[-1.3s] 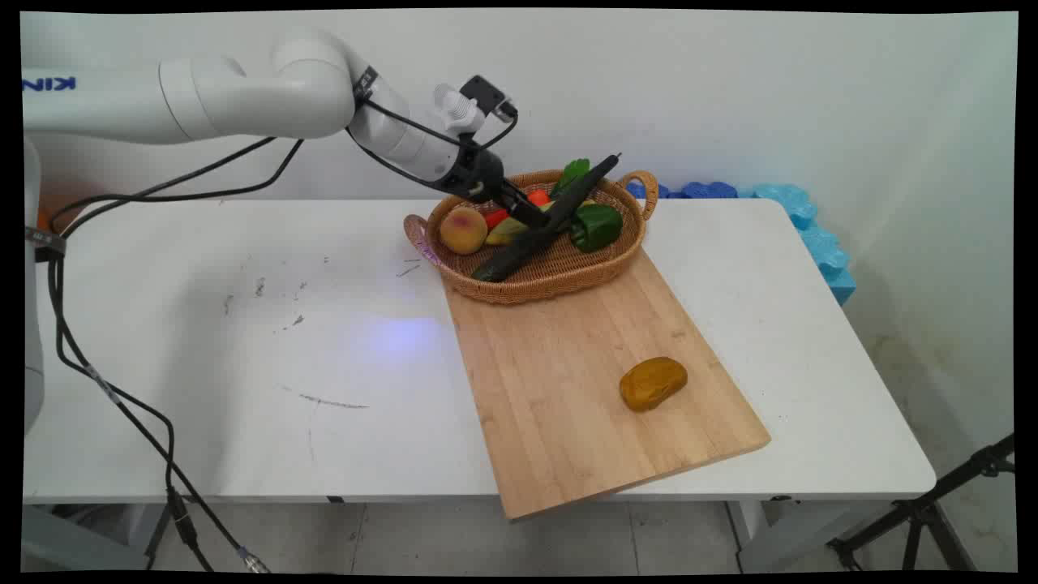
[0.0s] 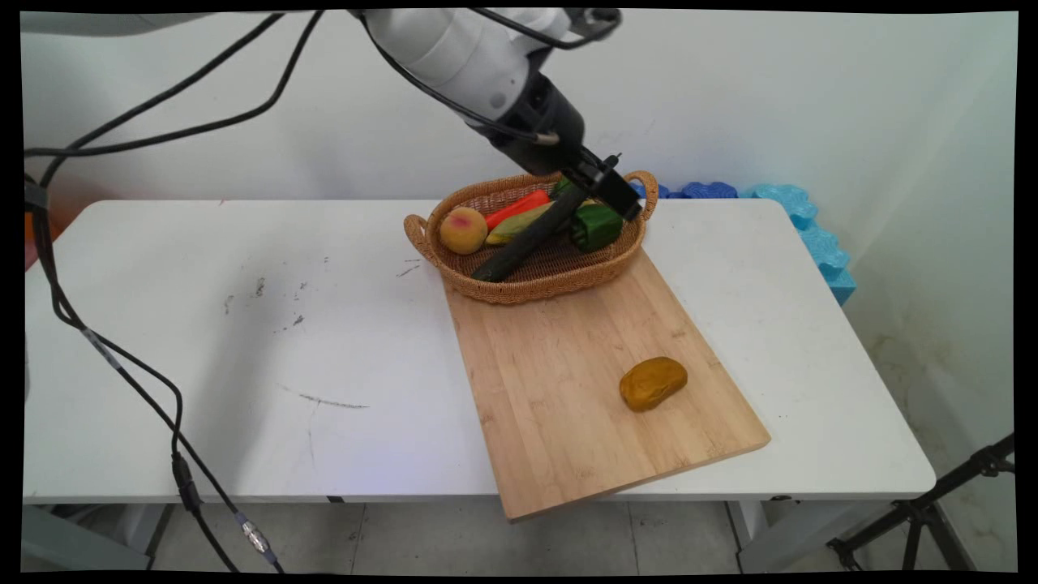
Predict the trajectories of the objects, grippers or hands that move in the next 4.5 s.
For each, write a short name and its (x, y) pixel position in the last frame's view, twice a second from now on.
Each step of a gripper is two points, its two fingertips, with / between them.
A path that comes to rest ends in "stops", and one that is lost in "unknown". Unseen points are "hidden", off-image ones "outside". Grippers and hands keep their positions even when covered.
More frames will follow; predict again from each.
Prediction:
brown potato: (654, 383) (654, 383) (654, 383) (654, 383) (657, 386) (665, 375) (653, 309) (604, 245) (566, 230) (542, 235)
black robot gripper: (636, 217)/(603, 185) (675, 287)/(642, 250) (700, 351)/(666, 309) (698, 392)/(664, 347) (690, 406)/(662, 369) (693, 393)/(671, 362) (677, 325)/(658, 297) (626, 259)/(610, 232) (586, 242)/(572, 217) (560, 247)/(547, 224)

